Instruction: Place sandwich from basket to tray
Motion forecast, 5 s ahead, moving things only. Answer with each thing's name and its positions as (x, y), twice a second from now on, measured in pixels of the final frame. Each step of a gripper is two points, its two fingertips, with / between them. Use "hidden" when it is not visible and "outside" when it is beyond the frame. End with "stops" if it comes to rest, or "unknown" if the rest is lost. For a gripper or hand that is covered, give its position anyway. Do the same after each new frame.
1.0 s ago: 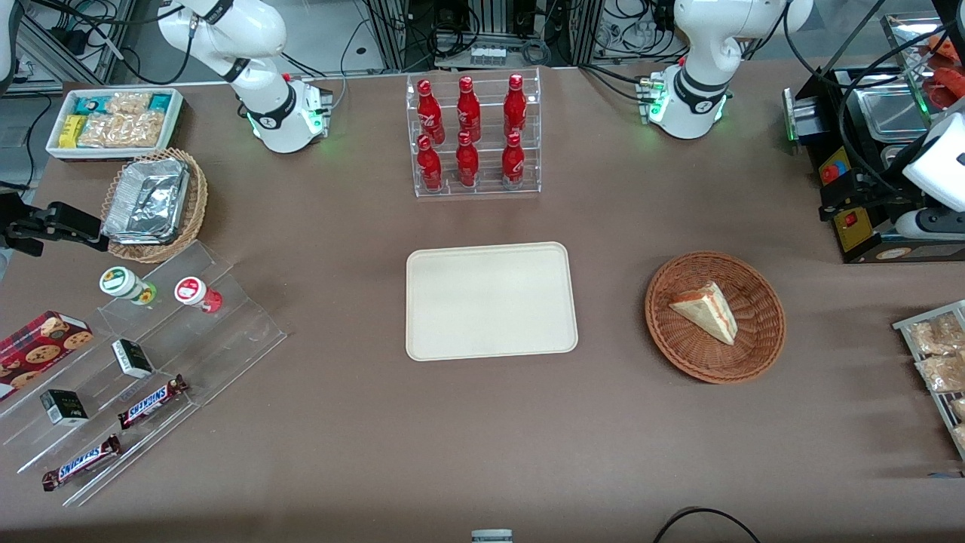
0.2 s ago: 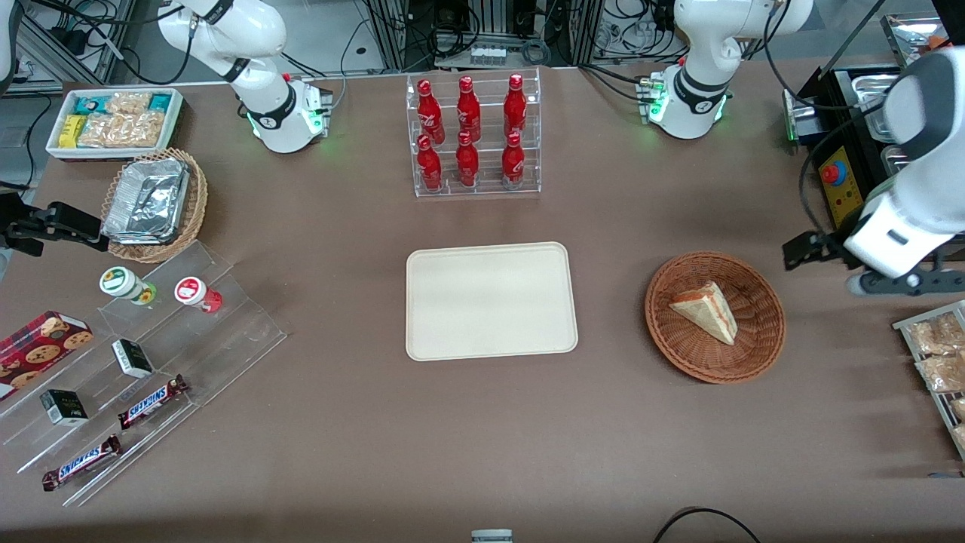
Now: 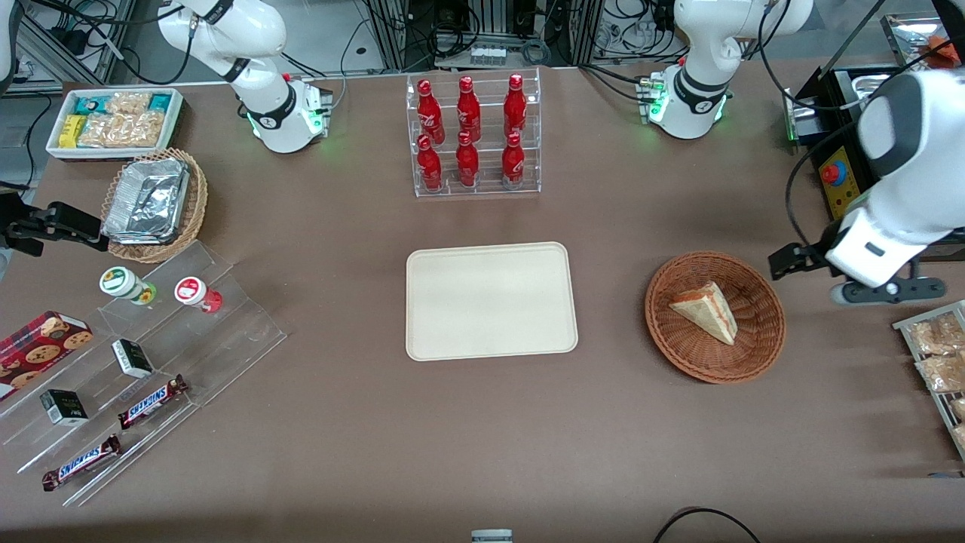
triangular sandwich: (706, 311) (706, 311) (706, 311) (706, 311) (706, 311) (706, 311) (706, 311) (676, 312) (646, 314) (616, 315) (573, 308)
gripper: (774, 276)/(827, 272) (728, 294)/(770, 280) (717, 304)/(751, 280) (698, 312)/(728, 286) (696, 305)/(725, 279) (694, 309)/(722, 284) (697, 309)/(715, 292) (713, 302)/(722, 293) (710, 297)/(718, 292) (610, 288)/(619, 285) (528, 281)/(537, 281)

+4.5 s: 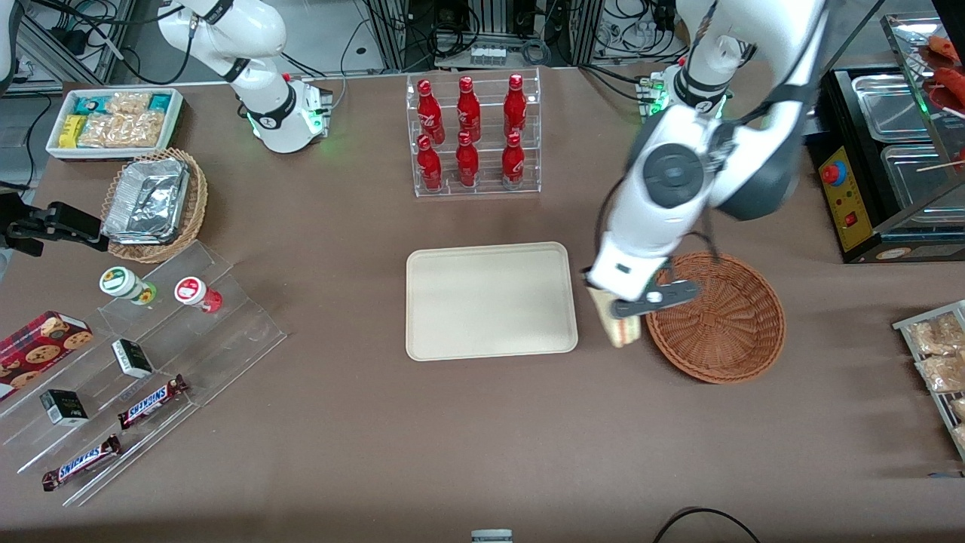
triangular sandwich: (615, 315) (573, 308) (530, 301) (487, 294) stops
gripper: (608, 288)/(617, 285) (527, 281)/(536, 280) (495, 284)/(503, 284) (487, 279)/(495, 280) (488, 279)/(495, 280) (476, 278)/(503, 279) (475, 279)/(519, 279) (566, 278)/(618, 267) (637, 258)/(693, 242) (719, 253)/(778, 239) (777, 228)/(839, 221)

